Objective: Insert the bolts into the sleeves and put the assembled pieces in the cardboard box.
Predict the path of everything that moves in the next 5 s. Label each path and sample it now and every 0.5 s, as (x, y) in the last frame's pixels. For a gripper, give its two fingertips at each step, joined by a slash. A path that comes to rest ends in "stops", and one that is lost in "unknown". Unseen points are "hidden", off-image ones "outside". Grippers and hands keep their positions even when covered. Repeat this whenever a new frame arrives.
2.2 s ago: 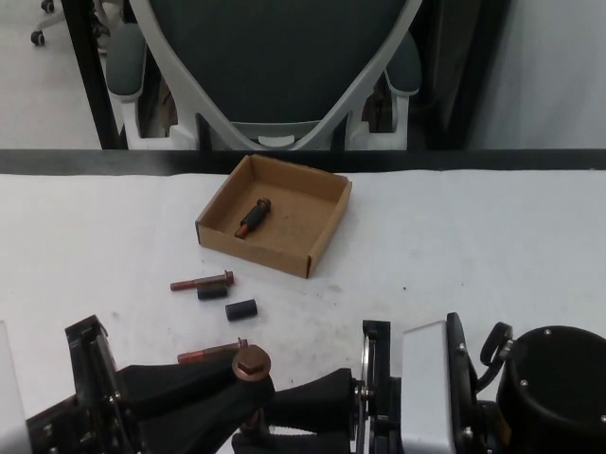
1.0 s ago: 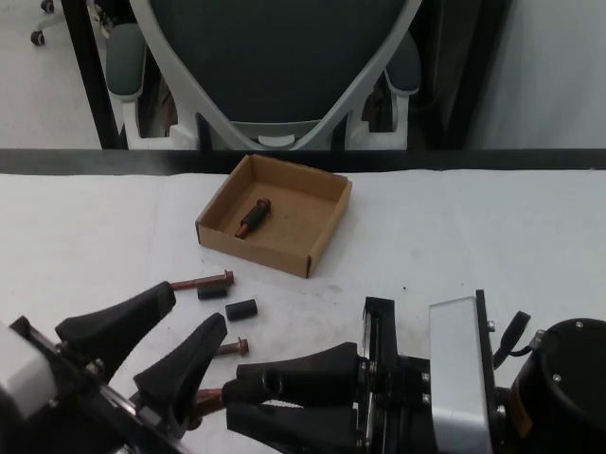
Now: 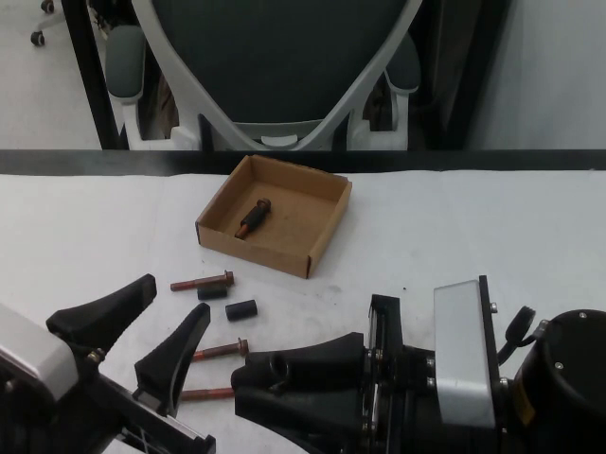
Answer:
black cylindrical sleeve: (276, 372) (277, 402) (277, 433) hidden hidden hidden hidden hidden hidden hidden hidden
robot's left gripper: (149, 289)/(202, 319) (150, 292)/(203, 323) (158, 330)/(204, 359) (155, 348)/(198, 377) (133, 356)/(174, 383) (113, 396)/(138, 441) (102, 428)/outside (142, 378)/(145, 413) (156, 435)/outside outside outside
robot's right gripper: (240, 397)/(251, 368) (246, 431)/(256, 404) outside/(267, 437) outside outside outside outside outside outside outside outside

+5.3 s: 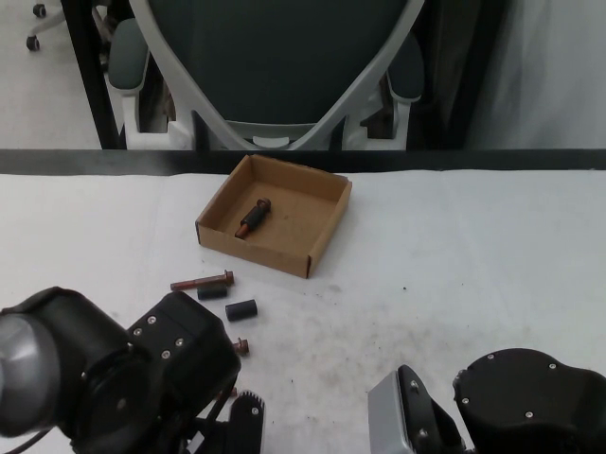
rusty flange bolt: hidden hidden (205, 440) (219, 427) (244, 405) (259, 403) (268, 415) (278, 428) (285, 436) stops
robot's left gripper: outside outside outside (232, 403)/(237, 419) (245, 397)/(254, 411) (264, 377)/(273, 390) (269, 396)/(278, 411) (277, 414)/(286, 429) (284, 426)/(292, 442) stops

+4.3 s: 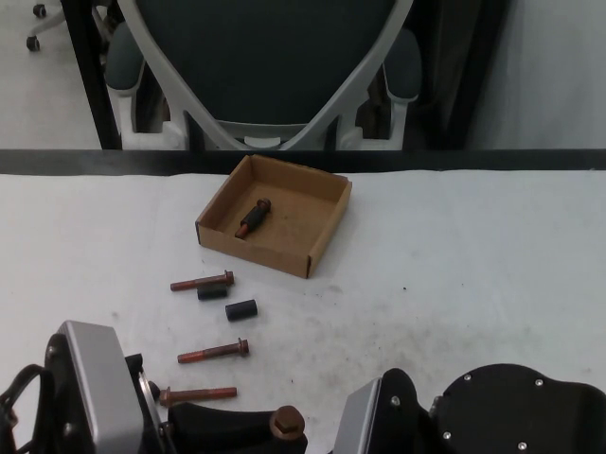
rusty flange bolt: (286, 437) (286, 438) (288, 438) (293, 436) (300, 443) (299, 443) (298, 446) (296, 449) (295, 447) stops
robot's left gripper: (284, 426)/(292, 442) (284, 426)/(292, 442) (285, 428)/(293, 443) (292, 428)/(299, 445) (300, 439)/outside (299, 441)/outside (295, 441)/outside (288, 452)/outside (266, 413)/outside (258, 369)/(298, 443) (279, 431)/outside
robot's right gripper: outside outside outside outside outside outside outside outside outside outside outside/(300, 444)

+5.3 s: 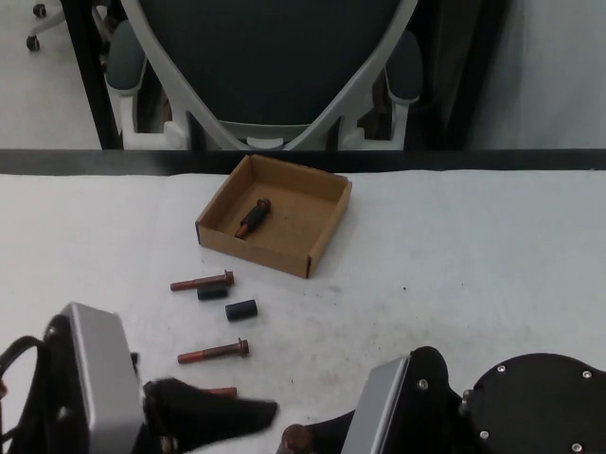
rusty flange bolt: (297, 445) (323, 344) (321, 262) (311, 227) (301, 191) (297, 198) (297, 222) (291, 233) (286, 237) stops
black cylindrical sleeve: (295, 452) (323, 346) (321, 261) (311, 224) (300, 187) (297, 194) (296, 217) (290, 230) (285, 236) stops
robot's left gripper: (259, 406)/outside (236, 396)/(237, 398) (245, 406)/(245, 407) (240, 432)/(241, 433) (240, 432)/(241, 433) (242, 426)/(243, 427) (242, 426)/(243, 427) (248, 431)/(249, 432) (249, 430)/(250, 431) (249, 430)/(249, 430) (236, 440)/(237, 441)
robot's right gripper: outside/(301, 443) (318, 367)/(334, 343) (305, 273)/(322, 259) (279, 219)/(294, 209) (294, 186)/(308, 179) (298, 199)/(312, 194) (296, 233)/(308, 230) (294, 234)/(310, 230) (300, 232)/(312, 230) (271, 190)/(271, 190) (263, 210)/(263, 210)

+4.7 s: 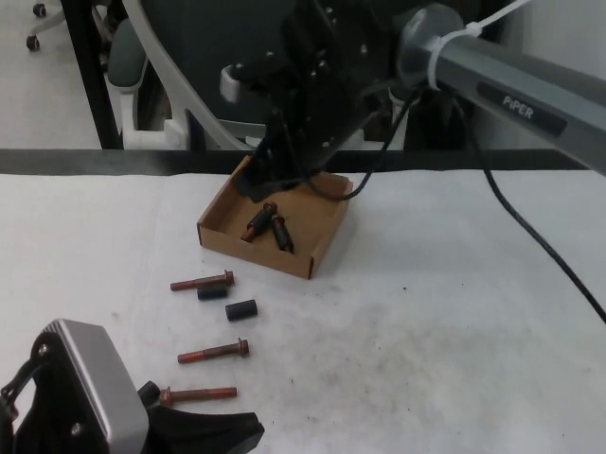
robot's left gripper: (247, 433)/(247, 434) (237, 434)/(238, 435) (235, 430)/(236, 430) (225, 417)/(226, 418) (204, 373)/(205, 373) (206, 337)/(206, 337) (248, 295)/(249, 296) (207, 271)/(234, 305) (213, 286)/(230, 323) (236, 291)/(253, 325) (241, 307)/(248, 322)
robot's right gripper: (258, 194)/(258, 194) (284, 223)/(284, 223) (346, 266)/(346, 266) (381, 377)/(381, 377) outside outside outside outside outside stops

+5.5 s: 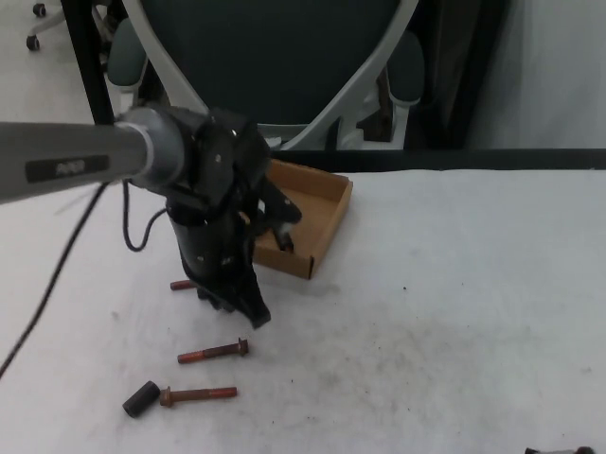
black cylindrical sleeve: hidden hidden (232, 307) (205, 341) (178, 349) (180, 353) (177, 357) (169, 362) (134, 374) (117, 386) (119, 389)
robot's left gripper: (232, 282)/(243, 296) (236, 271)/(249, 284) (234, 310)/(251, 324) (185, 341)/(205, 358) (165, 347)/(186, 364) (173, 353)/(193, 370) (173, 353)/(193, 370) (161, 360)/(181, 378) (112, 375)/(134, 394) (111, 385)/(133, 405) (112, 385)/(133, 405)
robot's right gripper: outside outside (334, 404)/(334, 404) (297, 388)/(297, 388) (266, 388)/(279, 350) (246, 381)/(256, 347) (218, 401)/(226, 366) (189, 399)/(198, 365) (183, 399)/(192, 365) (187, 417)/(196, 383) (190, 416)/(194, 399)

